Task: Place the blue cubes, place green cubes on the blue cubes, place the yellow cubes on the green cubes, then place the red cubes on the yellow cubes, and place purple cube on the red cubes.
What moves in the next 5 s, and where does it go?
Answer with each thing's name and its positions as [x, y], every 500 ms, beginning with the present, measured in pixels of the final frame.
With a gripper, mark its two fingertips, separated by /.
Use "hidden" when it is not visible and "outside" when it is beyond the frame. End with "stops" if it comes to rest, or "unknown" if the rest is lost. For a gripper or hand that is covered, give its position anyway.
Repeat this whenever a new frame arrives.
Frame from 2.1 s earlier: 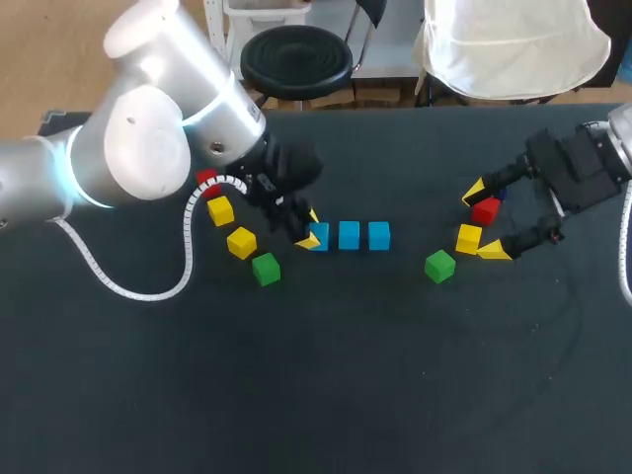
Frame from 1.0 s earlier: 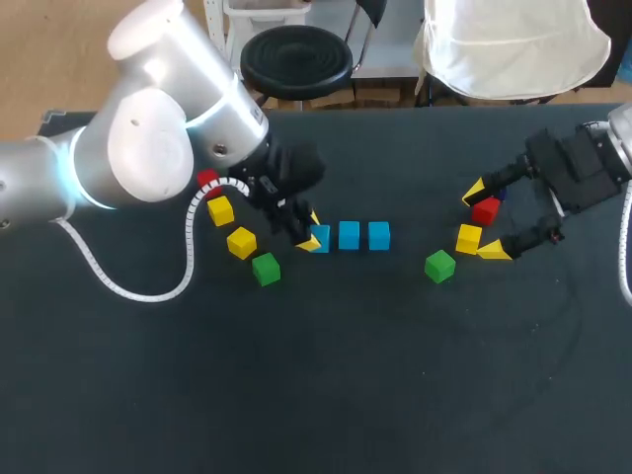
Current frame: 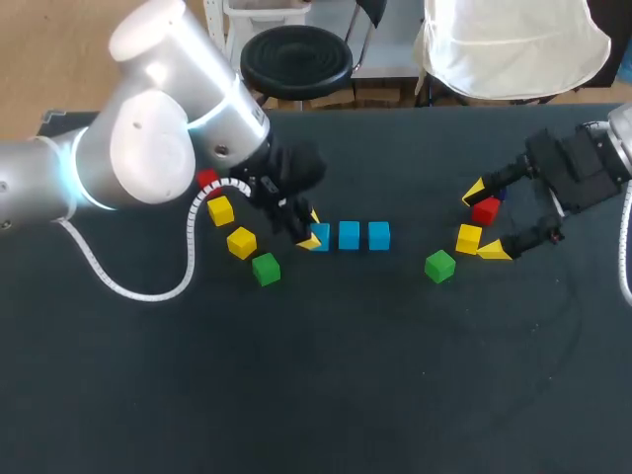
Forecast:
robot's left gripper: [316, 230]/[316, 244] [317, 228]/[316, 241] [316, 228]/[316, 242] [315, 218]/[316, 248] [312, 209]/[314, 250] [314, 207]/[316, 249] [314, 210]/[317, 242] [313, 218]/[315, 235] [312, 221]/[314, 235] [313, 229]/[314, 244] [316, 229]/[317, 244]

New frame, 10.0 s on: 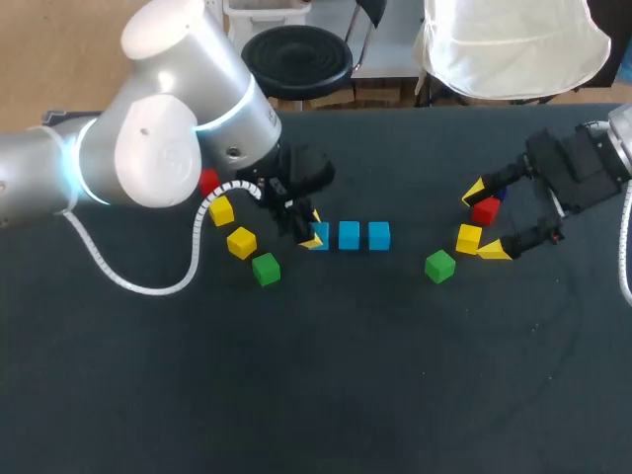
robot's left gripper: [317, 228]/[316, 242] [317, 230]/[317, 244] [317, 228]/[317, 242] [317, 229]/[317, 244] [316, 227]/[316, 242] [315, 228]/[315, 245] [314, 211]/[316, 252] [288, 200]/[292, 241] [266, 197]/[271, 240] [232, 204]/[245, 247] [226, 207]/[240, 252]

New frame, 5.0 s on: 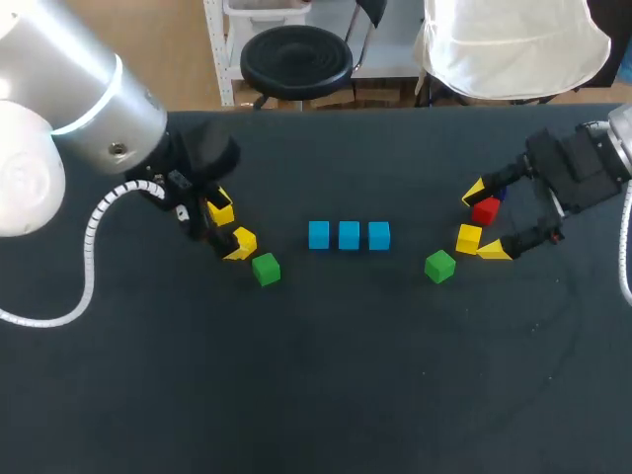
robot's left gripper: [226, 207]/[240, 252] [226, 207]/[240, 252] [223, 201]/[230, 247] [221, 189]/[224, 227] [226, 169]/[228, 205] [250, 156]/[248, 196] [251, 157]/[251, 196] [260, 145]/[259, 185] [262, 136]/[259, 175] stops
robot's right gripper: [480, 252]/[467, 203] [480, 252]/[467, 203] [480, 252]/[467, 203] [480, 252]/[467, 203] [480, 252]/[467, 203] [480, 252]/[467, 203] [480, 252]/[467, 203] [480, 252]/[467, 203] [480, 252]/[467, 203] [457, 282]/[427, 233] [475, 280]/[438, 237]

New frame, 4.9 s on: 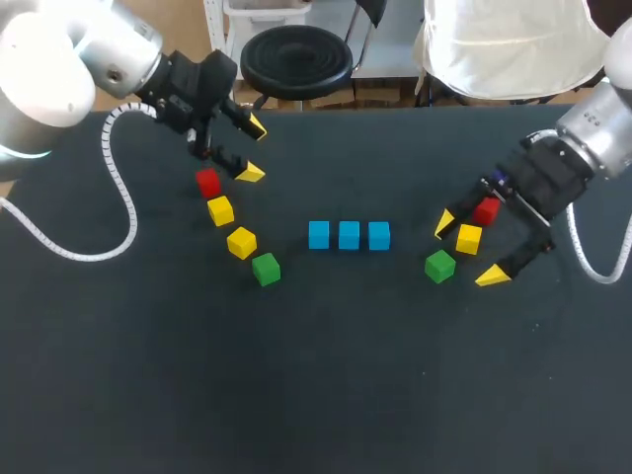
green cube: [439, 267] [439, 267] [439, 267] [439, 267] [439, 267] [434, 257] [414, 237] [404, 231] [393, 224] [373, 221] [372, 224]
robot's right gripper: [476, 282]/[439, 238] [467, 294]/[434, 249] [467, 280]/[434, 235] [457, 278]/[424, 236] [450, 276]/[429, 248] [441, 266]/[429, 251] [416, 240]/[409, 224] [404, 237]/[399, 220] [394, 230]/[389, 213] [373, 226]/[370, 210] [371, 233]/[369, 215]

